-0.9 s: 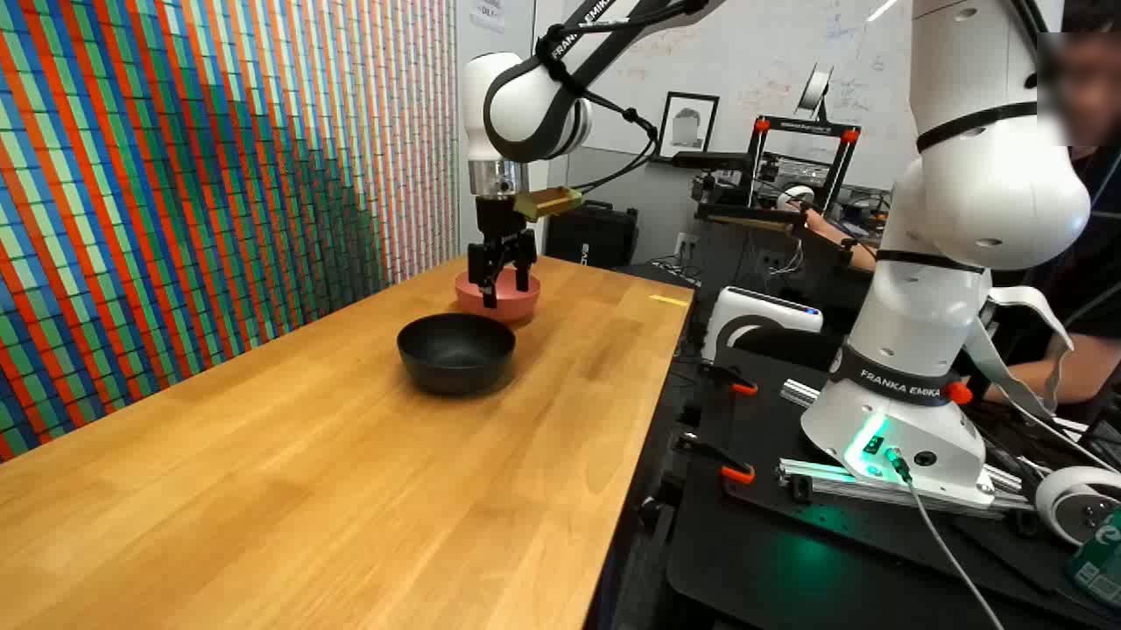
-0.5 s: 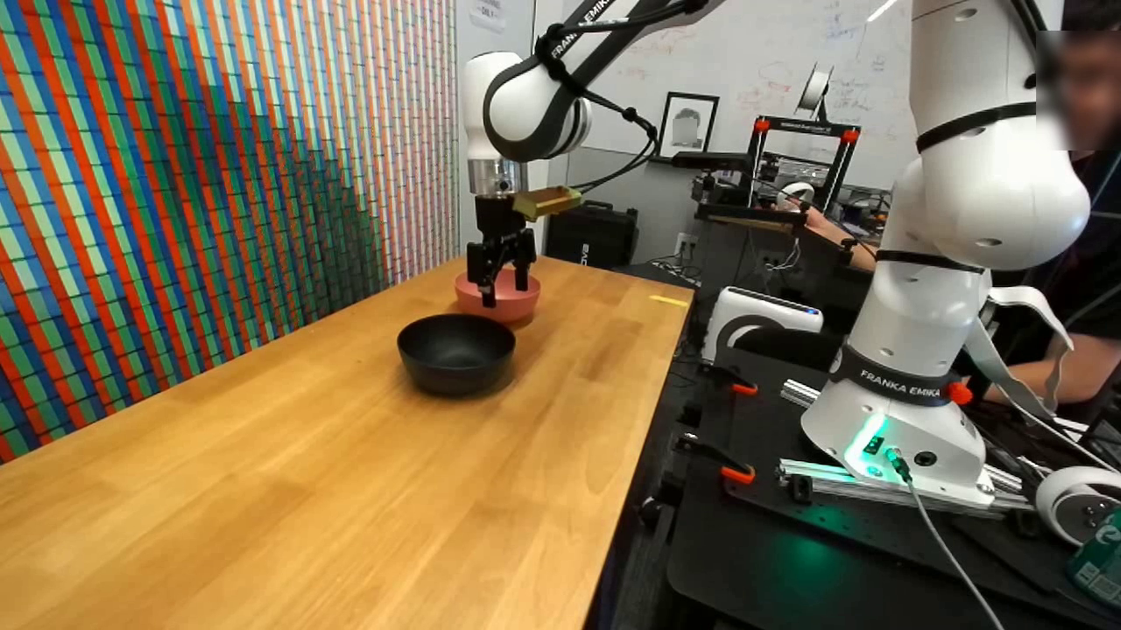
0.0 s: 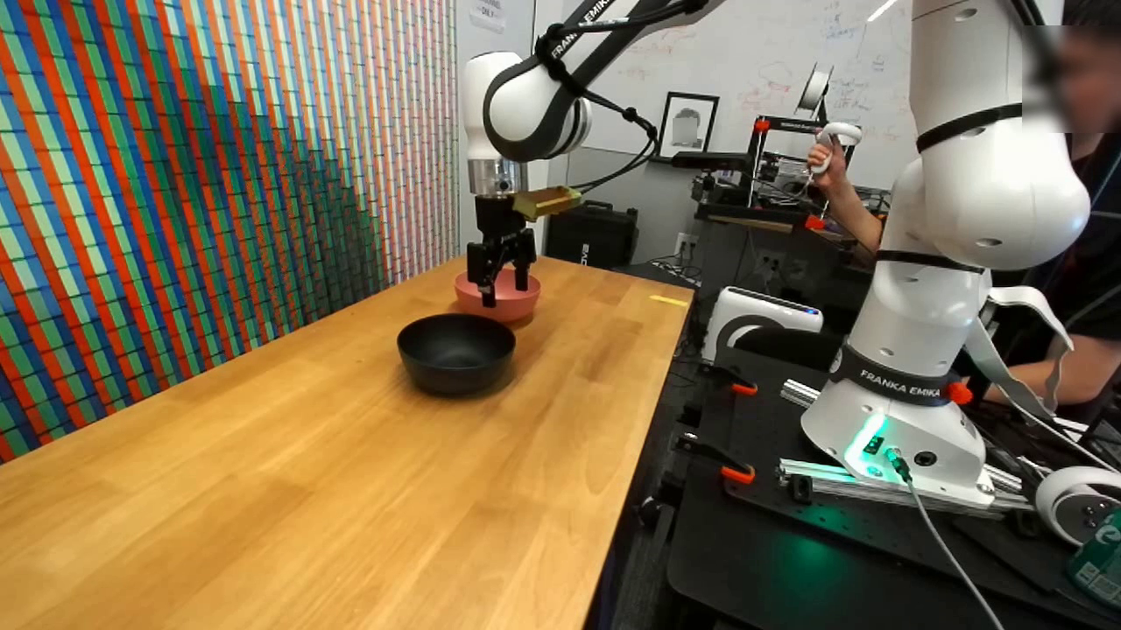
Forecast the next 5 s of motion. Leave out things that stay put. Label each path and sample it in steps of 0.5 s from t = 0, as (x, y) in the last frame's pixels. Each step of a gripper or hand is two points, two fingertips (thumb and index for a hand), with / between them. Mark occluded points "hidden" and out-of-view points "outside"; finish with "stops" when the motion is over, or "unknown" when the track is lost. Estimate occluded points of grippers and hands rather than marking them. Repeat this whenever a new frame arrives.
black bowl: (455, 353) (455, 353) (457, 352) (451, 353) (431, 352) (422, 346) (412, 340) (391, 318) (415, 289) (449, 259) (473, 247)
human hand: (832, 138)/(811, 159) (809, 118)/(783, 139) (781, 133)/(764, 151) (778, 137)/(759, 156) (779, 138)/(762, 156) (795, 118)/(776, 136) (799, 108)/(778, 126) (803, 78)/(782, 98) (813, 92)/(793, 112) (825, 118)/(807, 136) (834, 132)/(816, 150)
gripper: (521, 291)/(492, 307) (479, 283)/(447, 298) (469, 314)/(439, 334) (470, 322)/(446, 347) (465, 344)/(452, 359) (448, 334)/(444, 339) (439, 319)/(437, 321) (423, 299)/(421, 301) (426, 258)/(424, 259) (483, 230)/(481, 231) (508, 242)/(505, 242)

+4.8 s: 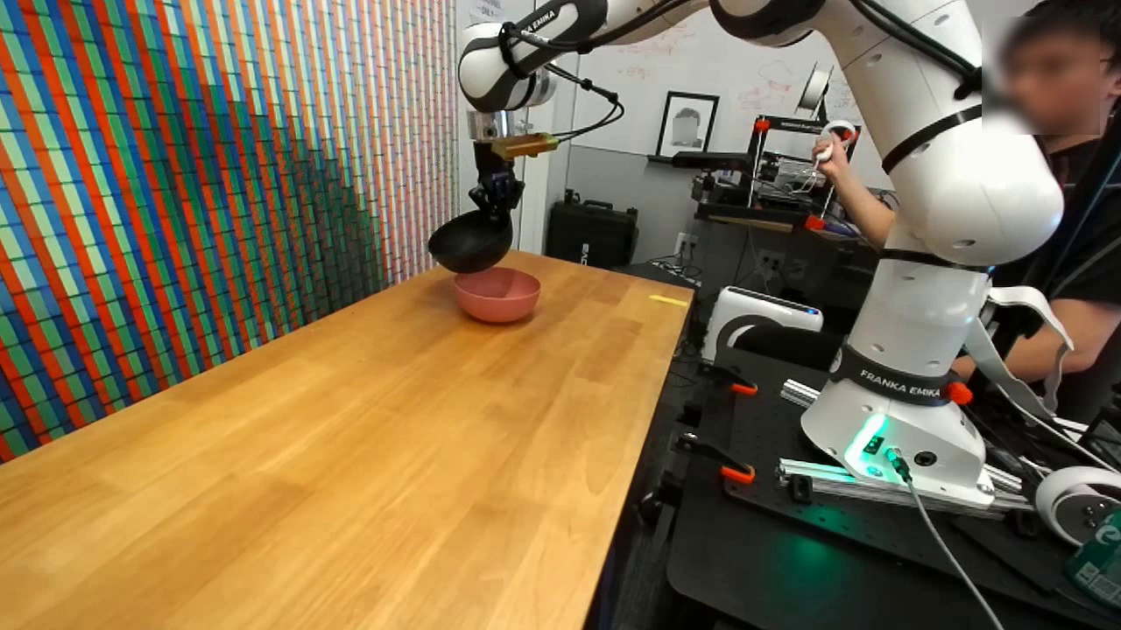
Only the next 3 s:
black bowl: (469, 241) (479, 255) (488, 268) (496, 279) stops
human hand: (832, 133)/(815, 151) (837, 132)/(819, 149) (842, 131)/(823, 148) (843, 124)/(824, 142) (831, 94)/(810, 114) (833, 70)/(811, 91) (841, 63)/(820, 84)
gripper: (504, 231)/(502, 232) (509, 252)/(507, 252) (514, 255)/(507, 256) (515, 243)/(492, 245) (498, 239)/(469, 245) (452, 240)/(423, 250) (436, 224)/(407, 233)

